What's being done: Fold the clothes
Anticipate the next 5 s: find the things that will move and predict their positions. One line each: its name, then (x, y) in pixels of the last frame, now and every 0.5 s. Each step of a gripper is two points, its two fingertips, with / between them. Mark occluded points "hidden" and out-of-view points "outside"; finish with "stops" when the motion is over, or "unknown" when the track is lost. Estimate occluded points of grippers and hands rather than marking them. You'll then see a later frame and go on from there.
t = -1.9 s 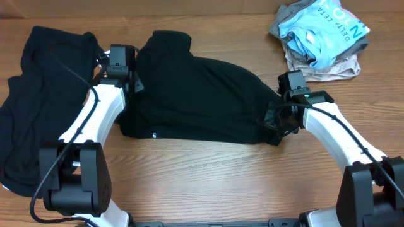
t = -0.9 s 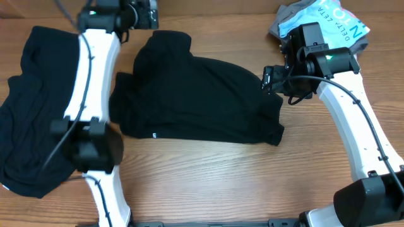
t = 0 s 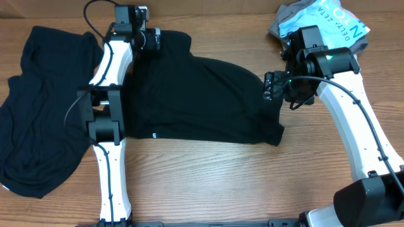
black t-shirt: (192, 97) (192, 97) (192, 98) (192, 102) (192, 104) (192, 106) (193, 117) (194, 119) (194, 119) (193, 117) (185, 107)
robot's left gripper: (141, 37)/(160, 37) (158, 41)/(159, 41) (148, 35)/(148, 35) (150, 41)/(150, 41) (156, 49)/(156, 49) (154, 51)/(154, 51) (152, 81)/(152, 81) (154, 92)/(154, 92) (155, 89)/(155, 89) (156, 84)/(156, 84) (146, 46)/(146, 46)
robot's right gripper: (264, 94)/(290, 97) (264, 89)/(288, 92) (258, 74)/(280, 75) (249, 83)/(270, 84) (247, 86)/(263, 87) (257, 95)/(257, 95) (261, 119)/(261, 119) (250, 104)/(269, 106) (248, 102)/(265, 103) (253, 100)/(253, 100) (268, 52)/(268, 52)

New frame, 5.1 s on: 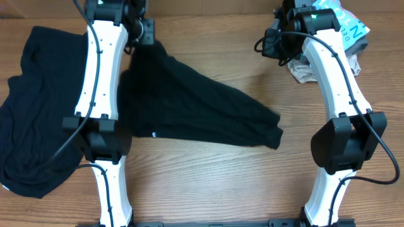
black t-shirt: (183, 103) (190, 99) (201, 105) (200, 107) (196, 101) (190, 92) (185, 83) (187, 92) stops
robot's left gripper: (144, 40)/(144, 40) (159, 32)/(159, 32) (173, 77)/(173, 77) (150, 74)/(150, 74) (141, 69)/(141, 69) (119, 54)/(119, 54) (110, 53)/(111, 53) (125, 84)/(125, 84) (131, 97)/(132, 97) stops
robot's right gripper: (268, 54)/(269, 54) (262, 67)/(264, 67) (257, 72)/(264, 73) (232, 81)/(249, 80) (234, 91)/(243, 90) (254, 67)/(255, 67) (260, 68)/(260, 68) (256, 88)/(257, 88) (251, 87)/(266, 88) (244, 78)/(256, 79) (242, 89)/(249, 89)

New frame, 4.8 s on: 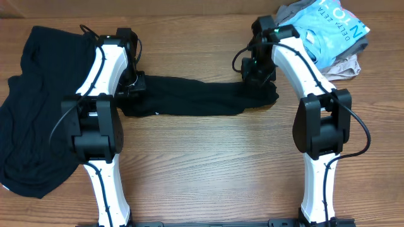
black t-shirt: (189, 96) (187, 91) (184, 86) (178, 75) (175, 61) (177, 60) (177, 67) (177, 74) stops
robot's left gripper: (133, 98)/(133, 98) (133, 97)/(133, 97) (124, 56)/(124, 56) (112, 32)/(112, 32) (105, 10)/(105, 10) (111, 23)/(111, 23) (114, 51)/(114, 51) (104, 73)/(113, 72) (89, 77)/(114, 73) (86, 74)/(110, 68) (86, 74)/(110, 69)
robot's right gripper: (244, 83)/(252, 84) (246, 89)/(246, 89) (265, 57)/(265, 57) (275, 39)/(275, 39) (279, 15)/(279, 15) (270, 23)/(270, 23) (267, 45)/(268, 45) (254, 60)/(270, 61) (248, 64)/(268, 66) (240, 74)/(256, 77) (255, 79)/(255, 79)

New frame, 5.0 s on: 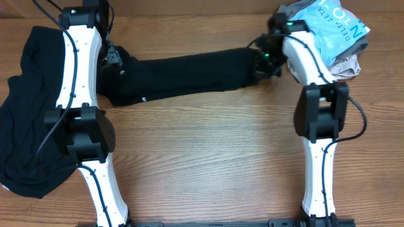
black t-shirt: (177, 76) (184, 76) (187, 77) (181, 78) stops
robot's left gripper: (86, 74)/(110, 69) (86, 74)/(110, 69) (87, 74)/(112, 68) (88, 74)/(112, 68) (90, 73)/(114, 67) (90, 73)/(115, 66) (90, 73)/(115, 66) (90, 73)/(115, 66) (95, 73)/(121, 67) (113, 80)/(136, 77) (127, 73)/(146, 74)
robot's right gripper: (255, 79)/(255, 79) (285, 69)/(286, 69) (231, 80)/(232, 80) (203, 84)/(210, 82) (191, 77)/(210, 72) (214, 87)/(235, 83) (218, 73)/(220, 73) (194, 60)/(198, 59) (192, 74)/(217, 68) (232, 65)/(260, 64) (232, 68)/(260, 67)

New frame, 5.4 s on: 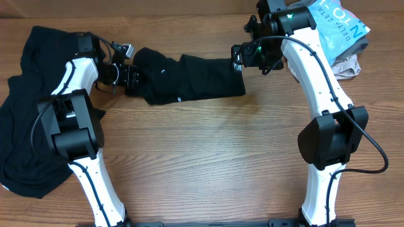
black t-shirt: (181, 77) (175, 78) (163, 79) (148, 78) (159, 76) (169, 77) (175, 85) (173, 85) (173, 85) (169, 86) (165, 87)
robot's left gripper: (138, 77)/(147, 78) (139, 83)/(140, 83) (117, 73)/(117, 73) (110, 61)/(110, 61) (142, 53)/(142, 53) (188, 60)/(191, 61) (180, 66)/(193, 68) (124, 34)/(158, 34) (110, 41)/(144, 39) (110, 42)/(143, 39) (112, 48)/(145, 45)
robot's right gripper: (232, 69)/(260, 68) (237, 66)/(251, 66) (214, 65)/(214, 65) (206, 81)/(206, 81) (195, 92)/(195, 92) (197, 91)/(197, 91) (257, 34)/(263, 41) (198, 66)/(223, 71) (187, 80)/(211, 82) (174, 87)/(190, 91) (179, 87)/(192, 89)

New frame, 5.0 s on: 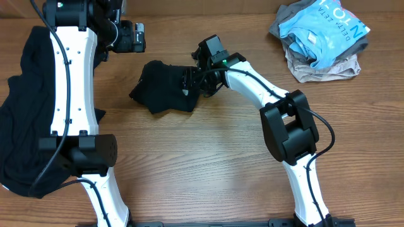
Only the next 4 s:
black t-shirt: (165, 87) (197, 57) (229, 28) (254, 4) hidden (312, 13) (324, 23) (325, 24) (324, 27)
robot's right gripper: (179, 87)/(192, 89) (181, 93)/(182, 93) (221, 44)/(222, 45) outside outside (331, 10)/(332, 11) (348, 31)/(358, 49) outside (313, 19)/(340, 24)

